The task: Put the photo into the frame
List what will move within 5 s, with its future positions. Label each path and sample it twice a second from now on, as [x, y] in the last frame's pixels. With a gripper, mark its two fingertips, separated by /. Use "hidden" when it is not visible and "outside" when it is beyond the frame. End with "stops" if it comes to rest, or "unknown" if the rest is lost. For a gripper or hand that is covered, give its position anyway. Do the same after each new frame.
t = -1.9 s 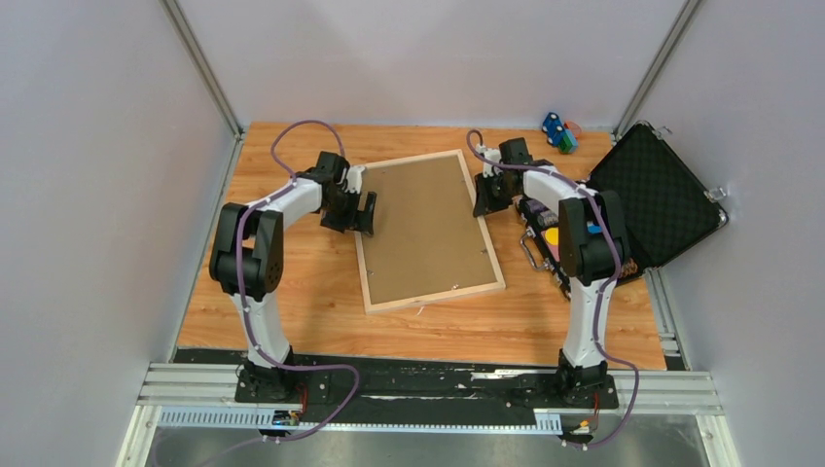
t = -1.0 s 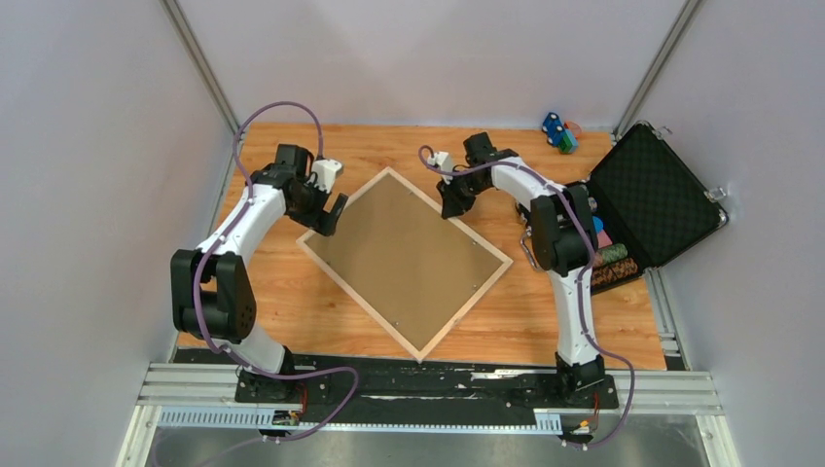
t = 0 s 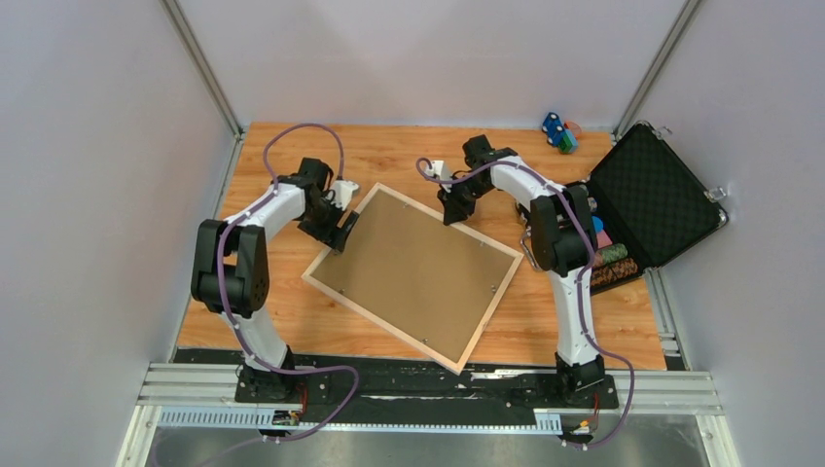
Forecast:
robot's left gripper: [321, 239]/[343, 251] [323, 242]/[341, 253] [327, 244]/[339, 252] [329, 245]/[336, 250] [326, 242]/[338, 251] [323, 247]/[341, 259] [319, 265]/[335, 273] [308, 259]/[329, 272] [301, 228]/[330, 244] [317, 218]/[344, 229] [324, 223]/[347, 231]
robot's right gripper: [448, 223]/[448, 220] [448, 223]/[449, 220] [448, 223]/[449, 220] [448, 223]/[449, 220] [448, 223]/[449, 220] [446, 221]/[447, 218] [427, 207]/[429, 204] [418, 205]/[429, 191] [467, 211]/[485, 199] [496, 230]/[511, 228] [495, 242]/[507, 242]

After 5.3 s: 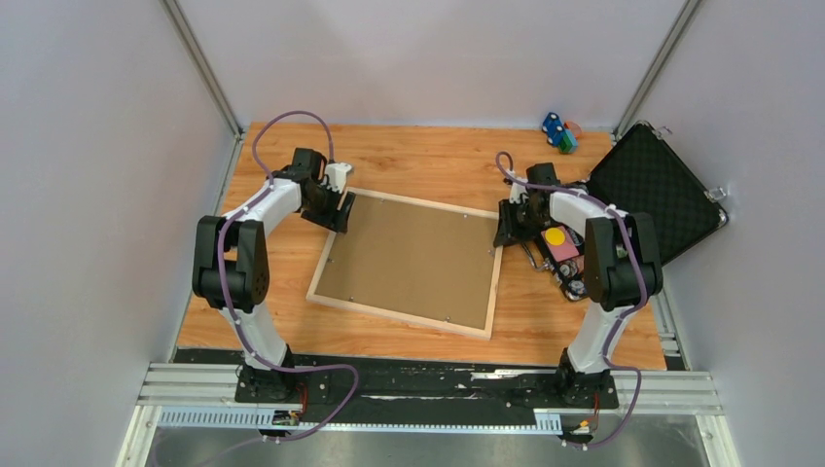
robot's left gripper: [326, 223]/[346, 231] [322, 243]/[340, 251] [310, 246]/[327, 254] [310, 254]/[321, 258] stops
robot's right gripper: [496, 244]/[501, 244] [490, 231]/[493, 231] [475, 222]/[482, 220] [477, 228]/[485, 226] [479, 233]/[488, 230] [476, 236]/[487, 233] [474, 234]/[483, 230] stops

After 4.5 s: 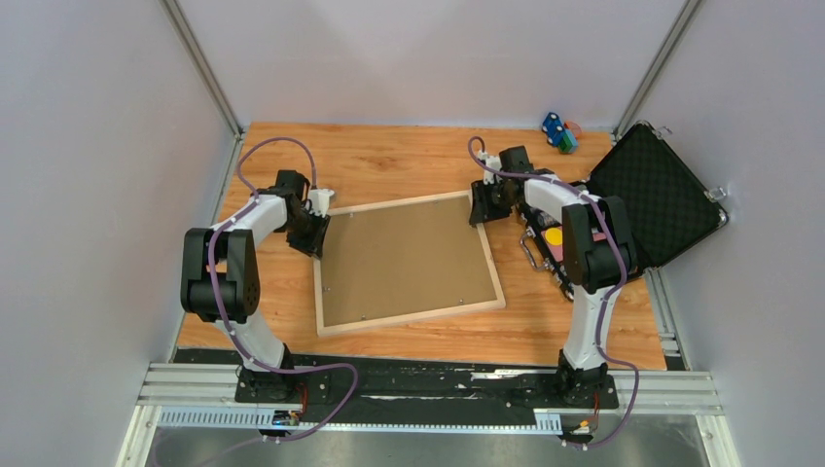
robot's left gripper: [315, 255]/[322, 257] [315, 255]/[322, 257] [315, 255]/[322, 257] [316, 255]/[323, 257] [316, 255]/[323, 257] [316, 255]/[323, 257] [312, 254]/[326, 258] [298, 237]/[327, 247] [290, 220]/[322, 231] [291, 228]/[322, 240] [294, 229]/[325, 240]
robot's right gripper: [471, 222]/[480, 221] [474, 229]/[484, 226] [476, 228]/[482, 226] [477, 225]/[482, 224] [478, 224]/[482, 224] [478, 222]/[486, 223] [484, 219]/[494, 220] [473, 251]/[482, 240] [450, 310]/[452, 294] [453, 321]/[453, 306] [454, 316]/[454, 304]

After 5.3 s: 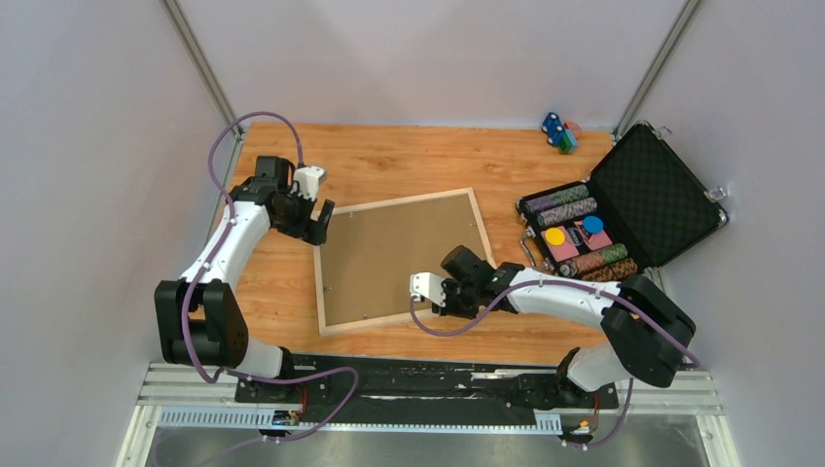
wooden picture frame with photo: [404, 259] [402, 259] [399, 242] [400, 237] [400, 229] [398, 221] [397, 216] [398, 215] [398, 215] [396, 214] [391, 210]
robot's left gripper: [295, 229]/[325, 240] [293, 226]/[324, 239] [290, 231]/[318, 254] [305, 240]/[327, 270] [323, 242]/[342, 274] [341, 233]/[357, 267] [355, 233]/[365, 269] [354, 228]/[360, 260] [354, 234]/[357, 249] [353, 232]/[356, 245] [351, 222]/[354, 234]
robot's right gripper: [451, 314]/[451, 308] [450, 313]/[450, 308] [434, 297]/[436, 292] [431, 295]/[432, 291] [428, 288]/[430, 283] [423, 270]/[425, 266] [420, 260]/[422, 256] [423, 259]/[424, 256] [424, 257]/[425, 254] [421, 256]/[428, 245] [426, 232]/[441, 211]

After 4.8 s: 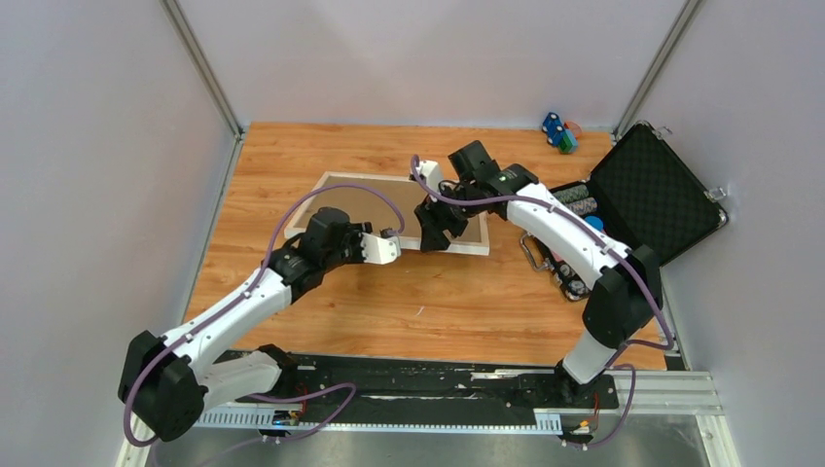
wooden picture frame with photo: [393, 212] [389, 208] [384, 209] [380, 211] [379, 217] [378, 222] [378, 226] [379, 228] [380, 229] [381, 226] [383, 222]
robot's left gripper: [352, 228]/[355, 241] [349, 220]/[352, 232] [347, 222]/[349, 233] [349, 221]/[351, 231] [348, 225]/[349, 235] [343, 233]/[345, 243] [343, 231]/[345, 241] [341, 234]/[343, 244] [341, 234]/[343, 244] [342, 231]/[343, 243] [328, 186]/[345, 226]
robot's right gripper: [423, 248]/[434, 232] [430, 222]/[453, 193] [443, 233]/[464, 199] [443, 266]/[451, 224] [436, 248]/[442, 209] [432, 244]/[437, 209] [423, 240]/[428, 209] [420, 241]/[423, 213] [421, 237]/[421, 225] [423, 236]/[423, 225] [420, 225]/[421, 216]

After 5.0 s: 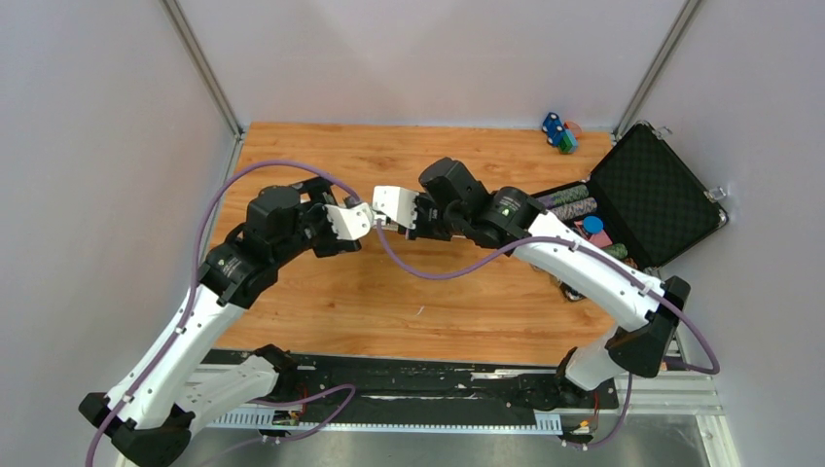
wooden picture frame with photo: [383, 222] [385, 203] [423, 192] [440, 189] [442, 193] [440, 196] [438, 202] [435, 210] [430, 220] [426, 229] [423, 230]
robot's left gripper: [326, 184]/[345, 225] [301, 171]/[331, 207] [299, 176]/[330, 211] [307, 187]/[337, 221] [312, 196]/[341, 229] [314, 203]/[342, 235] [314, 208]/[342, 239] stops
robot's right gripper: [420, 225]/[421, 216] [419, 200]/[422, 192] [456, 173]/[461, 169] [472, 171]/[478, 170] [477, 179]/[483, 179] [479, 182]/[484, 183] [478, 191]/[483, 193] [481, 205]/[485, 208] [479, 235]/[484, 238] [471, 245]/[478, 250] [466, 243]/[476, 252]

